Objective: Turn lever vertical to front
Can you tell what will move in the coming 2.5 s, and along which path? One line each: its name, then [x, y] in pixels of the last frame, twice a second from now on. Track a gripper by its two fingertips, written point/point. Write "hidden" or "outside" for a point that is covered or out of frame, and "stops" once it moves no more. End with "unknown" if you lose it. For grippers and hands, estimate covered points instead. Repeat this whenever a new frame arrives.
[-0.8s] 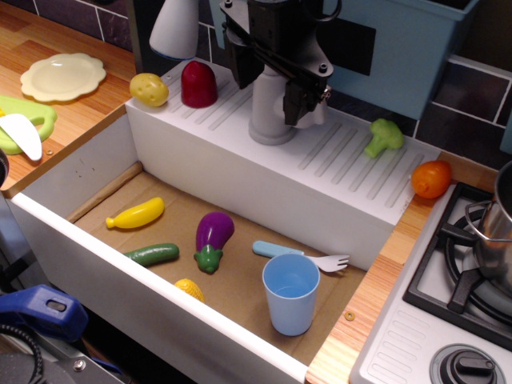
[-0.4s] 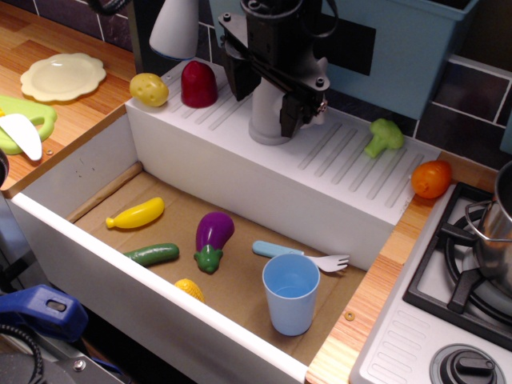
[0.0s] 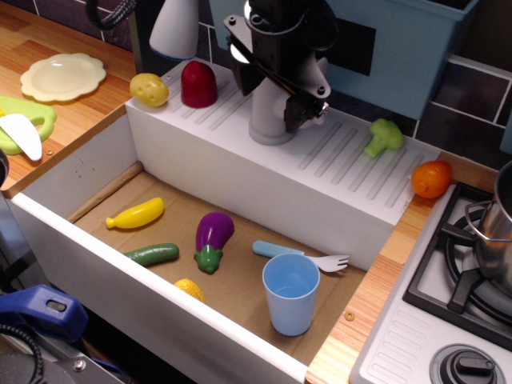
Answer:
gray faucet lever: [313, 98] [313, 98] [313, 98] [311, 101] [302, 118] [301, 122]
black robot gripper: [246, 95]/[290, 131] [266, 85]/[308, 123] [294, 74]/[324, 103] [306, 89]/[317, 98] [274, 127]/[283, 131] [268, 167]/[278, 173]

